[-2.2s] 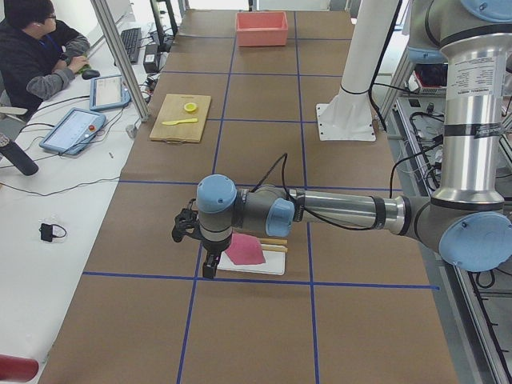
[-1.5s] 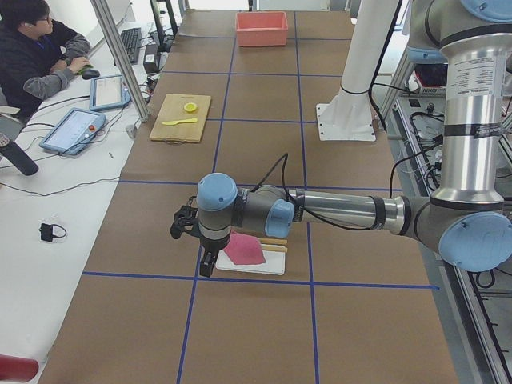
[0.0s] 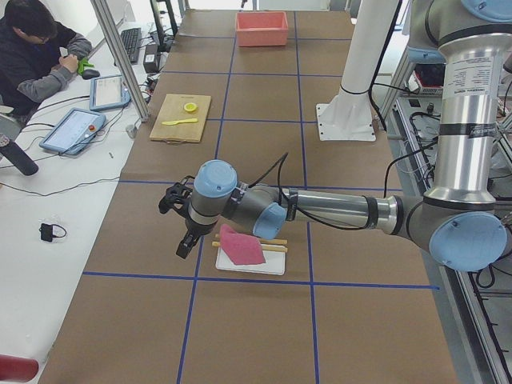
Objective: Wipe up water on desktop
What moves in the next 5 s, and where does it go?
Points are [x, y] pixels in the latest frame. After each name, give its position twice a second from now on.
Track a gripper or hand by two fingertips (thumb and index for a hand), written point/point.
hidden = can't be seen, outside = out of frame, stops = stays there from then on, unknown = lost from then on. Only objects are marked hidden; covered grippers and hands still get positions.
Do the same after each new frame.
hand on the left: [70, 58]/[75, 57] [69, 57]/[75, 57] [69, 57]/[74, 56] [68, 56]/[74, 56] [67, 57]/[73, 58] [67, 58]/[72, 59] [65, 58]/[71, 60] [63, 58]/[68, 60] [61, 57]/[66, 60] stops
hand on the right: [61, 63]/[58, 68] outside outside outside outside outside [56, 70]/[52, 78] stops
robot's left gripper: [182, 252]/[199, 228] [189, 260]/[203, 235] [212, 263]/[220, 237] [220, 265]/[226, 241] [223, 255]/[227, 240] [224, 249]/[228, 235] [224, 247]/[227, 235] [223, 247]/[225, 237] [223, 245]/[223, 242] [220, 245]/[220, 244] [203, 230]/[203, 229]

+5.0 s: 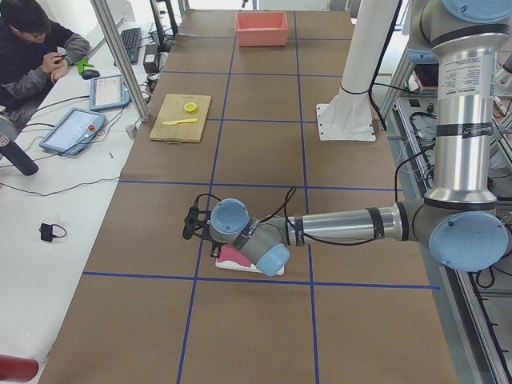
pink cloth: [235, 253] [213, 213] [191, 172] [183, 139] [191, 116] [201, 99] [212, 82] [221, 70] [226, 68] [226, 73] [226, 74]
robot's left gripper: [204, 231]/[204, 230] [181, 199]/[181, 198] [171, 162]/[171, 162] [173, 132]/[173, 131] [185, 104]/[185, 104] [197, 81]/[197, 80] [210, 67]/[209, 67] [221, 61]/[220, 60] [222, 59]/[222, 59] [222, 65]/[222, 65] [223, 65]/[222, 64]
robot's right gripper: [242, 8]/[239, 1] [238, 9]/[232, 2] [231, 18]/[223, 12] [226, 41]/[217, 34] [233, 66]/[222, 58] [238, 74]/[227, 66] [238, 77]/[227, 69] [240, 80]/[229, 71] [240, 81]/[230, 74] [237, 79]/[232, 75] [239, 81]/[233, 77]

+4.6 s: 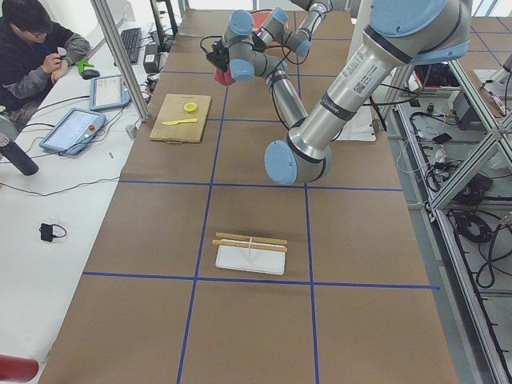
pink cloth: [226, 74] [226, 74] [227, 74] [227, 74] [230, 84] [232, 96] [234, 104] [234, 102] [227, 88] [219, 72] [224, 68]
robot's left gripper: [222, 65]/[222, 65] [223, 65]/[222, 64] [223, 64]/[222, 64] [223, 64]/[222, 64] [223, 64]/[222, 64] [222, 67]/[221, 66] [223, 85]/[213, 70] [209, 105]/[201, 85] [187, 129]/[190, 109] [168, 171]/[180, 154] [159, 236]/[175, 214]
robot's right gripper: [237, 79]/[232, 75] [240, 82]/[234, 77] [247, 84]/[236, 76] [242, 84]/[238, 81] [239, 82]/[239, 82] [239, 81]/[239, 81] [238, 80]/[238, 80] [230, 74]/[230, 74] [220, 64]/[220, 64] [216, 52]/[216, 52] [227, 41]/[227, 41]

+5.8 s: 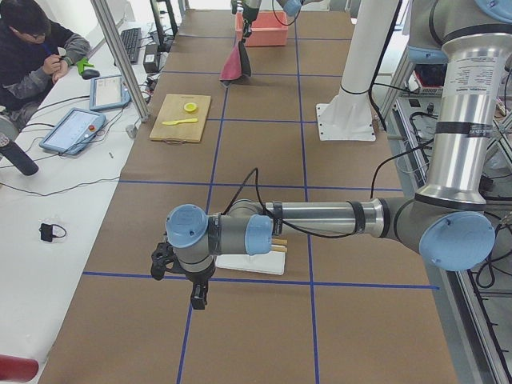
pink cloth: [235, 64] [235, 75] [235, 83] [236, 90] [240, 99] [244, 108] [244, 107] [242, 94] [240, 82] [239, 78] [240, 87]
hand on the left: [57, 58]/[61, 59] [57, 57]/[61, 59] [57, 57]/[61, 59] [56, 57]/[60, 59] [56, 58]/[60, 59] [55, 57]/[59, 59] [34, 40]/[29, 38] [41, 43]/[40, 42] [51, 48]/[54, 49] [56, 54]/[61, 56] [56, 58]/[61, 62]
robot's right gripper: [244, 46]/[244, 46] [245, 70]/[245, 70] [237, 82]/[237, 82] [242, 94]/[242, 94] [248, 109]/[248, 109] [245, 112]/[245, 112] [243, 86]/[243, 86] [240, 68]/[240, 68] [239, 51]/[239, 51] [237, 62]/[237, 62] [241, 85]/[241, 85]

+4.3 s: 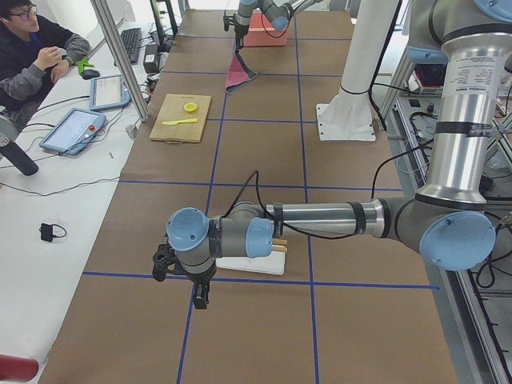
pink cloth: [238, 74] [241, 82] [240, 96] [238, 111] [238, 114] [237, 100] [237, 84] [236, 74] [236, 64] [235, 43] [234, 24]
robot's right gripper: [237, 53]/[237, 53] [239, 75]/[239, 75] [241, 98]/[241, 98] [239, 113]/[239, 113] [238, 111]/[238, 111] [237, 86]/[237, 86] [238, 67]/[238, 67] [238, 51]/[238, 51] [232, 42]/[232, 42] [228, 18]/[228, 18] outside

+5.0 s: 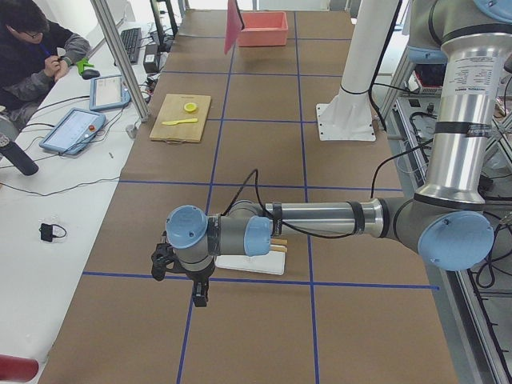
pink cloth: [234, 24] [244, 17] [253, 10] hidden hidden hidden hidden hidden hidden hidden hidden
robot's right gripper: outside outside outside outside outside [260, 0]/outside [261, 4]/outside [262, 7]/outside stops

